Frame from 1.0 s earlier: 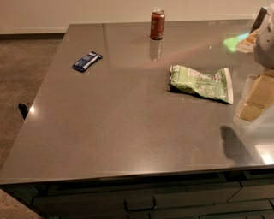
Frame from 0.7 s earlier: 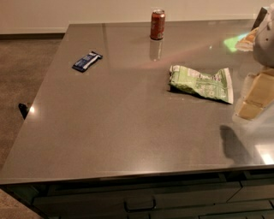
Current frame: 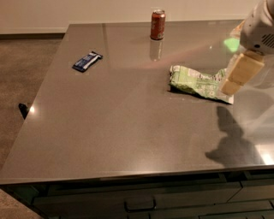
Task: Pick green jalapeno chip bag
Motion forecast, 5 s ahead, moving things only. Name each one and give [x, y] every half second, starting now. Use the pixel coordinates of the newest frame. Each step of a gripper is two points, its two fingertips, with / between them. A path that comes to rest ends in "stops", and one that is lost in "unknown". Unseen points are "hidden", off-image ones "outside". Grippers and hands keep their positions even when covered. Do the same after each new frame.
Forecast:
green jalapeno chip bag: [202, 84] [202, 84] [202, 84] [202, 84] [202, 84] [202, 84] [202, 84] [202, 83] [200, 81] [199, 66] [197, 50]
robot gripper: [223, 95]/[230, 35] [213, 84]/[226, 34] [205, 80]/[220, 39] [198, 85]/[213, 49] [191, 91]/[205, 56] [186, 95]/[201, 61] [184, 93]/[196, 68] [183, 89]/[191, 77] [182, 83]/[187, 76] [184, 66]/[187, 59] [185, 48]/[188, 42]

